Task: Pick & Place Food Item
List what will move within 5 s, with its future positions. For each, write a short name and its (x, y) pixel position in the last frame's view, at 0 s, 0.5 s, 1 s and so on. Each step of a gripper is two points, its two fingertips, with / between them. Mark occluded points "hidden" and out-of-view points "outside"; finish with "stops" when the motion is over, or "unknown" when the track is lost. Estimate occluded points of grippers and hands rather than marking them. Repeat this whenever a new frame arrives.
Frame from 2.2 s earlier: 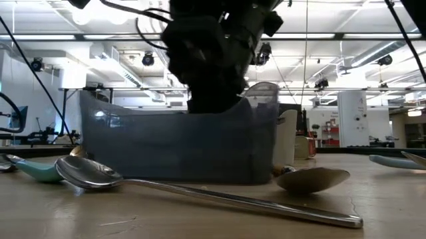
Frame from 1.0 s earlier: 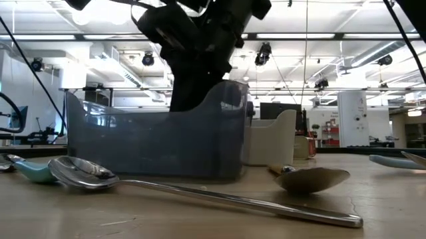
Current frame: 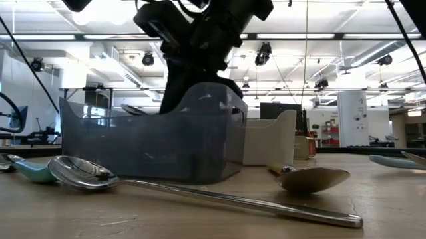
translucent gray bin: (154, 137) (153, 137) (152, 137) (150, 131) (151, 135) (151, 135) (148, 134) (148, 134) (148, 134) (163, 135) (177, 136)
dark-handled metal spoon: (180, 114) (178, 117) (177, 119) (175, 110) (172, 109) (171, 112) (170, 116) (162, 100) (162, 100) (180, 97) (198, 95)
robot's left gripper: outside outside outside outside outside outside outside (78, 48)/(76, 39) (72, 105)/(66, 104) (78, 117)/(78, 117) (88, 111)/(87, 111)
robot's right gripper: (164, 112)/(164, 112) (159, 122)/(159, 122) (167, 127)/(167, 127) (158, 112)/(158, 112) (148, 109)/(149, 109) (151, 116)/(151, 116) (153, 117)/(153, 117) (146, 100)/(146, 100) (148, 98)/(149, 98) (152, 93)/(152, 93) (169, 88)/(169, 88)

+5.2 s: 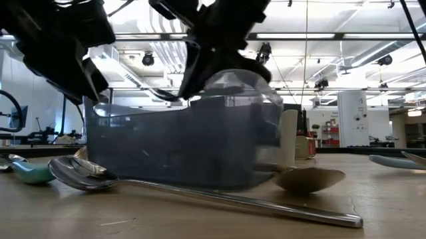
translucent gray bin: (183, 136) (188, 137) (193, 137) (194, 137) (194, 137) (193, 135) (193, 131) (193, 129) (193, 127) (192, 131) (191, 135)
dark-handled metal spoon: (205, 94) (210, 93) (216, 91) (216, 99) (215, 110) (216, 124) (218, 130) (219, 133) (220, 137) (220, 142) (220, 147)
wooden-handled metal spoon: (303, 178) (307, 178) (311, 179) (313, 179) (315, 179) (317, 179) (317, 179) (317, 179) (317, 179) (320, 179) (322, 180)
robot's left gripper: (94, 103)/(93, 102) (107, 93)/(106, 92) (103, 91)/(103, 90) (100, 90)/(100, 89) (100, 90)/(99, 89) (100, 90)/(100, 89) (102, 88)/(101, 87) (103, 86)/(102, 85) (103, 86)/(102, 85) (99, 85)/(98, 84) (99, 84)/(99, 83)
robot's right gripper: (184, 96)/(184, 96) (197, 80)/(197, 80) (190, 87)/(190, 87) (193, 109)/(193, 109) (193, 117)/(193, 117) (197, 134)/(197, 134) (198, 136)/(198, 136) (198, 137)/(201, 138) (189, 134)/(210, 143) (193, 105)/(207, 112) (203, 113)/(203, 114)

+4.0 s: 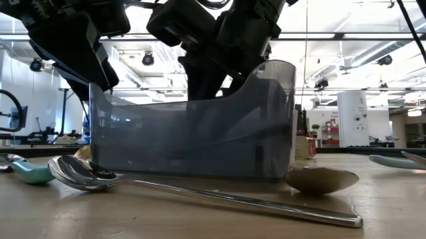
translucent gray bin: (193, 127) (192, 131) (191, 135) stops
dark-handled metal spoon: (220, 137) (220, 142) (220, 147) (220, 151) stops
robot's left gripper: (103, 86)/(102, 85) (99, 85)/(98, 84) (99, 84)/(99, 83) (102, 57)/(101, 56) (52, 45)/(52, 44) (17, 92)/(18, 89) outside outside outside outside outside
robot's right gripper: (189, 134)/(210, 143) (193, 105)/(207, 112) (203, 113)/(203, 114) (201, 103)/(201, 104) (262, 16)/(262, 17) (319, 17)/(322, 22) (341, 17)/(349, 26) (347, 21)/(355, 29) stops

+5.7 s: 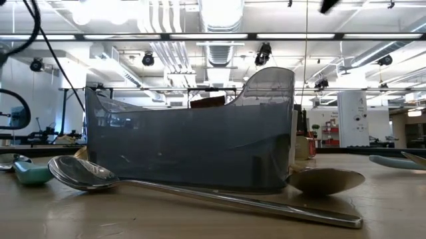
robot's right gripper: outside/(321, 12) outside outside outside outside outside outside outside outside outside outside

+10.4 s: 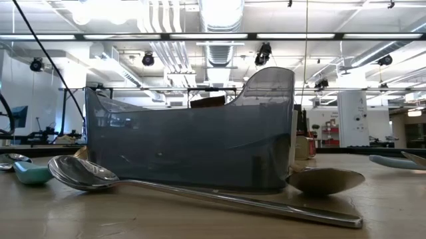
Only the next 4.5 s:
yellow-labeled bottle: hidden hidden (198, 1) (202, 32) (202, 67) (202, 94) (202, 113) (201, 118) (197, 128) (197, 129)
robot's left gripper: outside outside (196, 2)/outside (201, 34)/(200, 17) (203, 70)/(199, 56) (207, 96)/(201, 88) (207, 112)/(199, 106) (205, 115)/(198, 111) (191, 126)/(182, 122) (191, 125)/(183, 121)

